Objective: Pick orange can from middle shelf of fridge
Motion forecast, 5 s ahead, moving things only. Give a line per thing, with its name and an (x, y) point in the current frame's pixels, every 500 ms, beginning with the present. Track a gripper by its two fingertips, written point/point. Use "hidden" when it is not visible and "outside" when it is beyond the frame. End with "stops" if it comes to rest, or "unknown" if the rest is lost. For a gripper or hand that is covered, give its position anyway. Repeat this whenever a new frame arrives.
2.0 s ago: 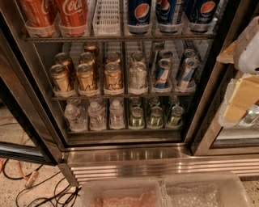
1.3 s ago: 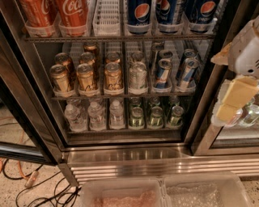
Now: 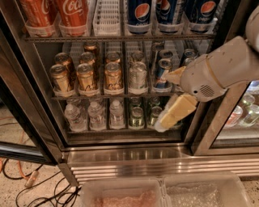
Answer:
robot gripper with yellow fingers: (159, 130)/(164, 76) (129, 131)/(138, 86) (104, 128)/(117, 86) (99, 130)/(112, 89) (83, 138)/(100, 100) (68, 138)/(90, 101) (59, 131)/(87, 94) (57, 129)/(91, 93) (55, 128)/(92, 94) (52, 128)/(92, 95) (50, 128)/(92, 95)

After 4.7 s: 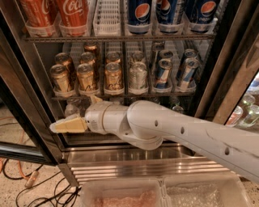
robot gripper with yellow fingers: (51, 128)/(91, 96) (50, 128)/(92, 95) (48, 127)/(92, 93) (51, 124)/(94, 90) (51, 123)/(95, 89) (50, 120)/(94, 87) (52, 115)/(95, 83) (57, 110)/(97, 80) (62, 103)/(96, 80) (66, 98)/(95, 79) (69, 95)/(97, 77)

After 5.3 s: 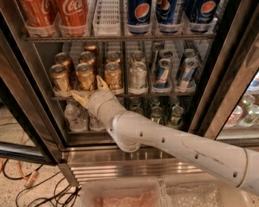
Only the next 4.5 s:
orange LaCroix can: (87, 77) (87, 77) (87, 77) (87, 77) (86, 77) (86, 77) (85, 74) (82, 69) (80, 71) (79, 73)
robot gripper with yellow fingers: (72, 93)/(98, 76) (73, 88)/(100, 74) (73, 85)/(99, 72) (73, 82)/(98, 72) (74, 82)/(97, 72) (75, 82)/(96, 73) (73, 79)/(94, 69) (70, 75)/(92, 64) (69, 78)/(91, 66) (68, 80)/(90, 67)

